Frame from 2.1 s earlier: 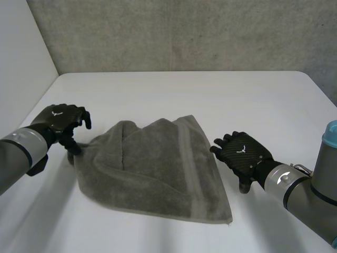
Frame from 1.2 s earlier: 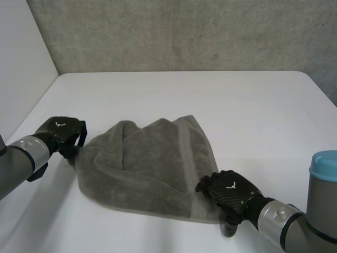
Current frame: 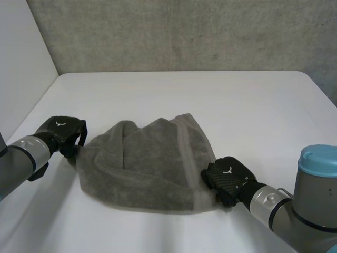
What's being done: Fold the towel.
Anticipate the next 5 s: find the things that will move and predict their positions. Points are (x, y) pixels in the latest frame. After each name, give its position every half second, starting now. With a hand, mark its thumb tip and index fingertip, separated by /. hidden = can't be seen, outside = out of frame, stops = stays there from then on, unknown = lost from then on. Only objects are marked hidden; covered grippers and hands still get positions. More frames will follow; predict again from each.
gray towel: (153, 166) (148, 161) (186, 150) (196, 153) (201, 155) (203, 154) (202, 154) (201, 153) (200, 152) (197, 132) (190, 87)
left robot hand: (75, 153)/(81, 147) (83, 157)/(88, 149) (102, 170)/(121, 135) (113, 159)/(125, 146) (110, 147)/(124, 126) (109, 158)/(125, 129) (100, 170)/(115, 141) (107, 167)/(118, 145) (113, 164)/(121, 150) (114, 123)/(120, 112) (107, 65)/(111, 55)
right robot hand: (222, 200)/(207, 183) (222, 177)/(212, 161) (296, 134)/(289, 121) (306, 132)/(299, 121) (315, 125)/(306, 113) (300, 132)/(287, 120) (299, 133)/(286, 121) (295, 135)/(282, 123) (291, 138)/(278, 126) (287, 95)/(277, 84) (276, 44)/(269, 34)

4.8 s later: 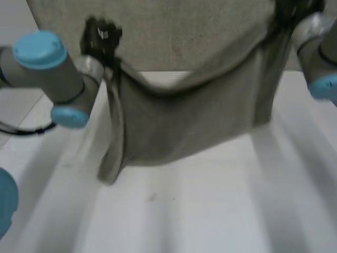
gray towel: (194, 104) (184, 62) (187, 105) (194, 143) (196, 150) (195, 144) (195, 143) (195, 142) (202, 143) (228, 145) (213, 145)
left robot hand: (112, 64)/(115, 53) (100, 65)/(105, 57) (77, 115)/(84, 107) (81, 149)/(89, 142) (100, 138)/(106, 131) (110, 121)/(118, 109) (108, 127)/(124, 89) (101, 139)/(116, 94) (103, 149)/(114, 101) (104, 150)/(116, 101) (113, 150)/(127, 101)
right robot hand: (284, 29)/(277, 21) (264, 66)/(256, 54) (287, 122)/(278, 109) (309, 157)/(297, 145) (302, 148)/(290, 139) (289, 131)/(279, 118) (288, 124)/(277, 89) (299, 145)/(284, 110) (301, 161)/(293, 145) (331, 133)/(328, 113) (300, 142)/(293, 120)

